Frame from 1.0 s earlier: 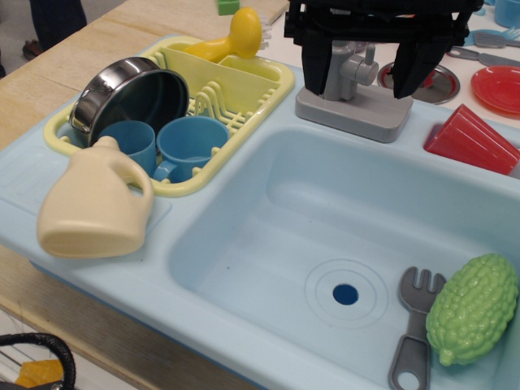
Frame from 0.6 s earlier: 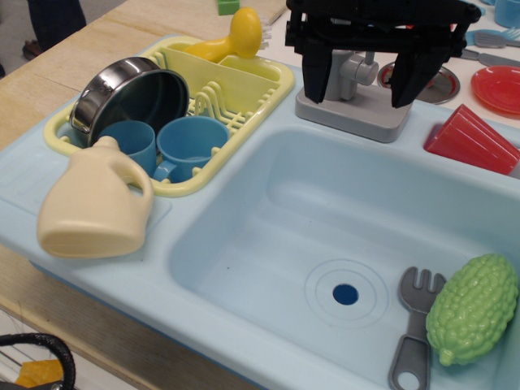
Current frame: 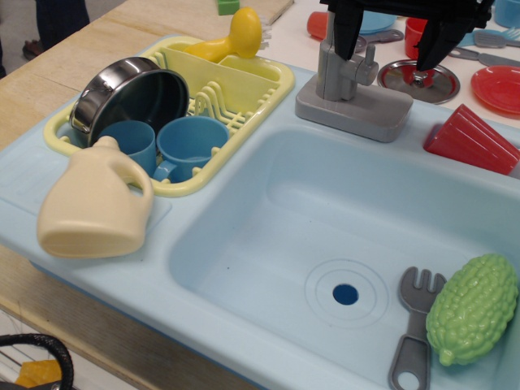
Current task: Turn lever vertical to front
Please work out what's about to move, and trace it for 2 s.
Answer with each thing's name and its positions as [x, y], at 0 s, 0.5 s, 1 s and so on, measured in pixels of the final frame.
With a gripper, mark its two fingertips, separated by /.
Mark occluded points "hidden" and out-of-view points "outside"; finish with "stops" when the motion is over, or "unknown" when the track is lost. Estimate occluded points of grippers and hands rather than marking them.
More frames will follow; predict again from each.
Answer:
black robot gripper: [345, 59]/[422, 71] [357, 65]/[425, 75] [361, 67]/[399, 72] [358, 80]/[376, 82] [354, 90]/[371, 89]

